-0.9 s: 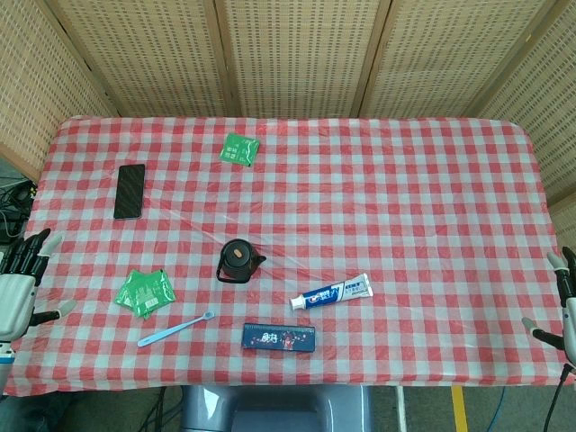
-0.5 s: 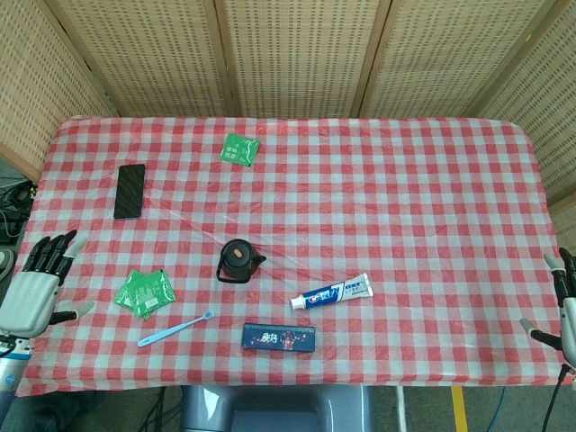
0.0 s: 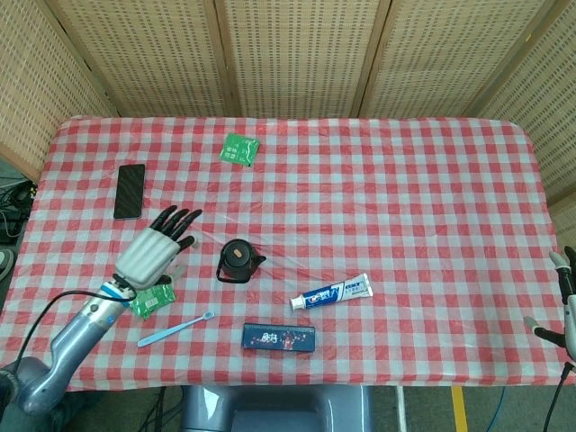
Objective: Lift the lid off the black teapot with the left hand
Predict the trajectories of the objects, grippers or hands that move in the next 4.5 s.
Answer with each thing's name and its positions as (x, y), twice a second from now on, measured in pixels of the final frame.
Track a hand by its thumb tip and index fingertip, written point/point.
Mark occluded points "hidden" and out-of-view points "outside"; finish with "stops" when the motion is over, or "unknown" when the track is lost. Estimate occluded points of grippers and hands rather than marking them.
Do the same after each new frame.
black teapot lid: (238, 254) (238, 254) (238, 254) (238, 254) (238, 254) (238, 254) (237, 250) (222, 234) (199, 231) (196, 239)
left robot hand: (184, 266)/(196, 245) (217, 260)/(227, 245) (228, 258)/(236, 245) (231, 258)/(238, 246) (235, 258)/(240, 249) (237, 257)/(239, 251) (237, 253)/(239, 247) (222, 237)/(223, 230) (198, 233)/(200, 226) (197, 243)/(204, 207)

